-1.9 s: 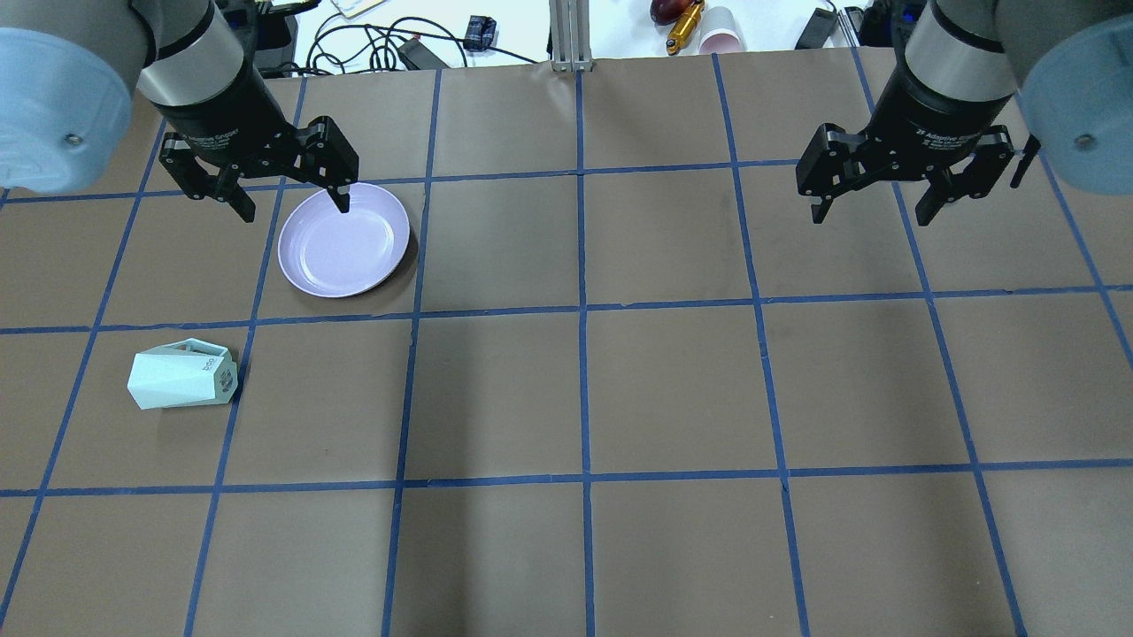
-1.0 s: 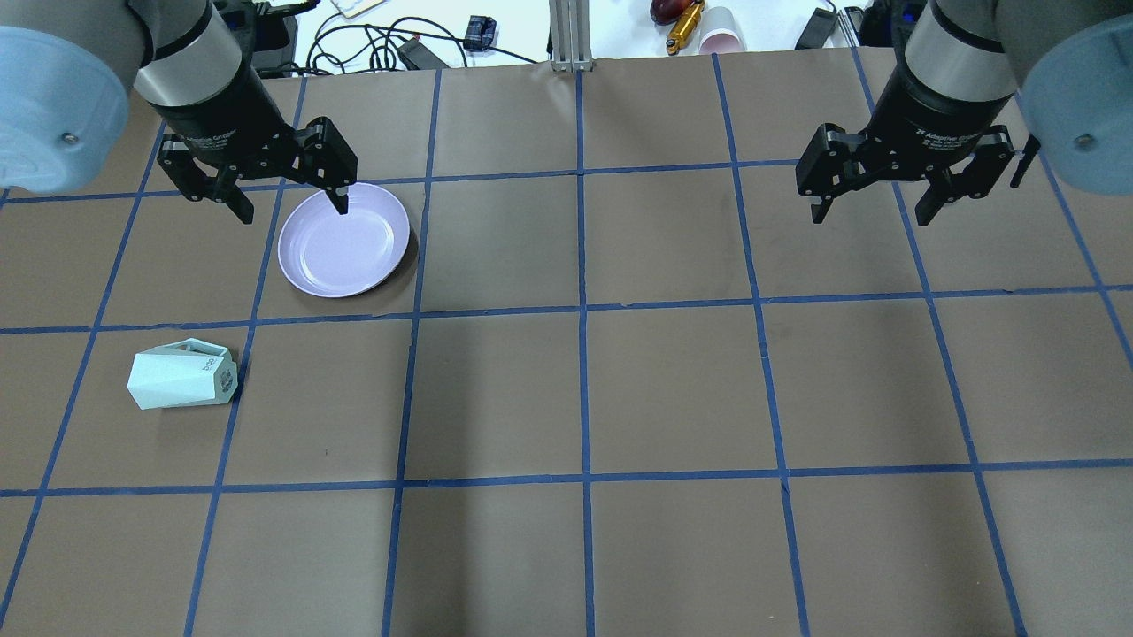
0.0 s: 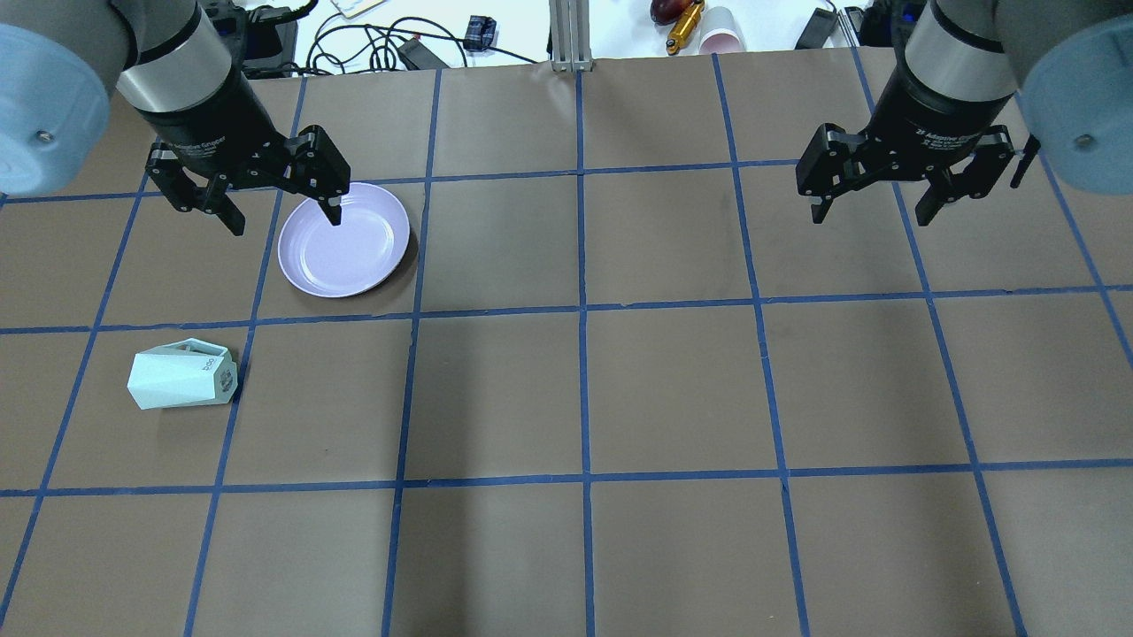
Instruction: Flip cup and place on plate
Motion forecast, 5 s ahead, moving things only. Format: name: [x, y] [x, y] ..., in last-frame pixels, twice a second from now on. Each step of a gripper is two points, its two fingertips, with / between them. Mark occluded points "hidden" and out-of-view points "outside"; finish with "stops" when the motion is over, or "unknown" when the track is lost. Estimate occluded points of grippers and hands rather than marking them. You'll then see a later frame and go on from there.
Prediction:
robot's left gripper: [247, 227]/[335, 217] [244, 228]/[332, 218] [227, 226]/[315, 214] [191, 228]/[278, 212] [144, 243]/[227, 225] [76, 260]/[153, 244] [35, 306]/[99, 288] [45, 342]/[92, 324] [85, 351]/[121, 336] [119, 359]/[148, 345] [143, 372]/[169, 357]

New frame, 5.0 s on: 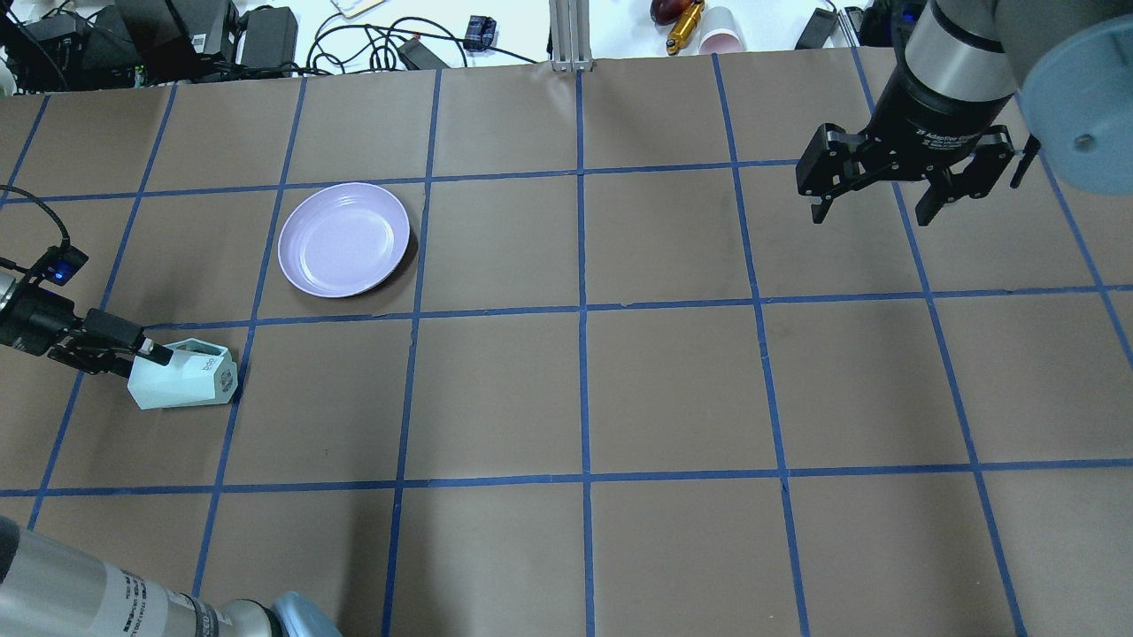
mint green faceted cup: [182, 375] [184, 374] [183, 371] [168, 358] [131, 337] [101, 281] [147, 218] [240, 193] [282, 197] [304, 214] [318, 228]
robot's left gripper: [143, 372]/[169, 357] [159, 367]/[181, 349] [180, 360]/[188, 353] [171, 348]/[175, 344] [147, 328]/[150, 326] [115, 276]/[120, 274] [171, 210]/[178, 210] [265, 181]/[272, 181] [305, 187]/[311, 187] [323, 206]/[329, 206] [336, 218]/[342, 218]

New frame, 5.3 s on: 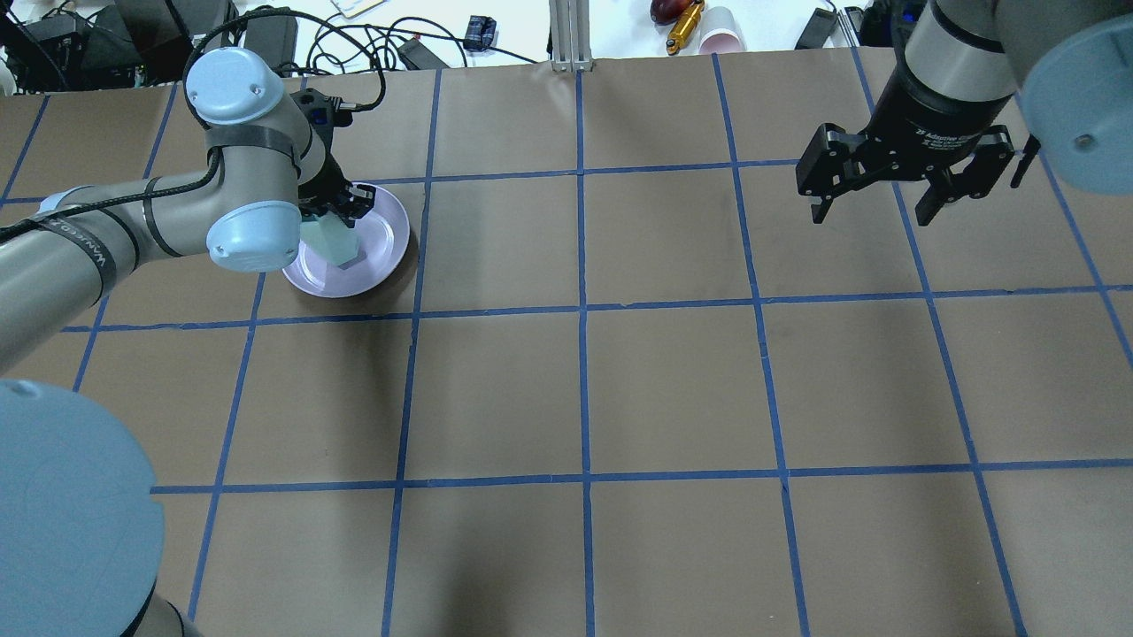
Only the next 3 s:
robot's left gripper: [340, 218]/[346, 219] [331, 216]/[380, 216] [314, 196]/[379, 192] [281, 177]/[354, 166] [262, 196]/[342, 184] [256, 221]/[340, 211] [253, 233]/[337, 223]

